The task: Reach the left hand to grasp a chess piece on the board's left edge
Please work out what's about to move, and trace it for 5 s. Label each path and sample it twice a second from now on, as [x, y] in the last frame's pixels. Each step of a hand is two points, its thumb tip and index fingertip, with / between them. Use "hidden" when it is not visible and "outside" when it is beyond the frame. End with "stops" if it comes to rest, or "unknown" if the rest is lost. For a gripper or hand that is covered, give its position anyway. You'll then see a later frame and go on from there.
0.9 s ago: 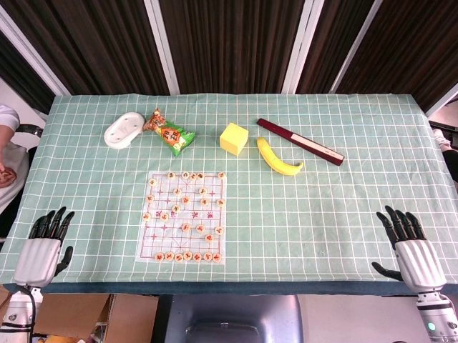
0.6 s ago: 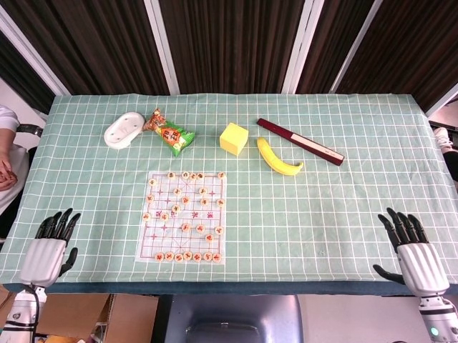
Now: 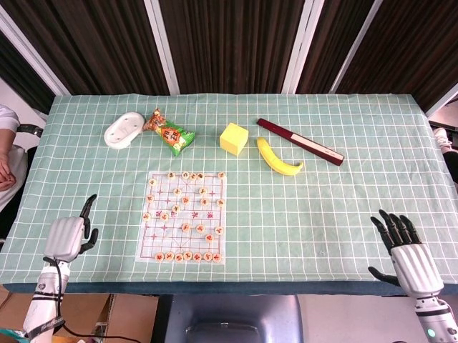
round wooden chess piece with red character: [147, 217] [147, 217] [147, 217] [147, 217] [147, 217] [146, 217] [146, 211] [147, 207] [151, 206] stops
left five-fingered robot hand: [97, 229]/[96, 195] [118, 221]/[120, 203] [136, 220]/[138, 204] [145, 222]/[147, 208] [147, 223]/[150, 212] [148, 221]/[150, 212] [148, 216]/[149, 207] [149, 212]/[150, 202] [152, 211]/[154, 200] [152, 213]/[155, 196] [98, 258]/[101, 223]

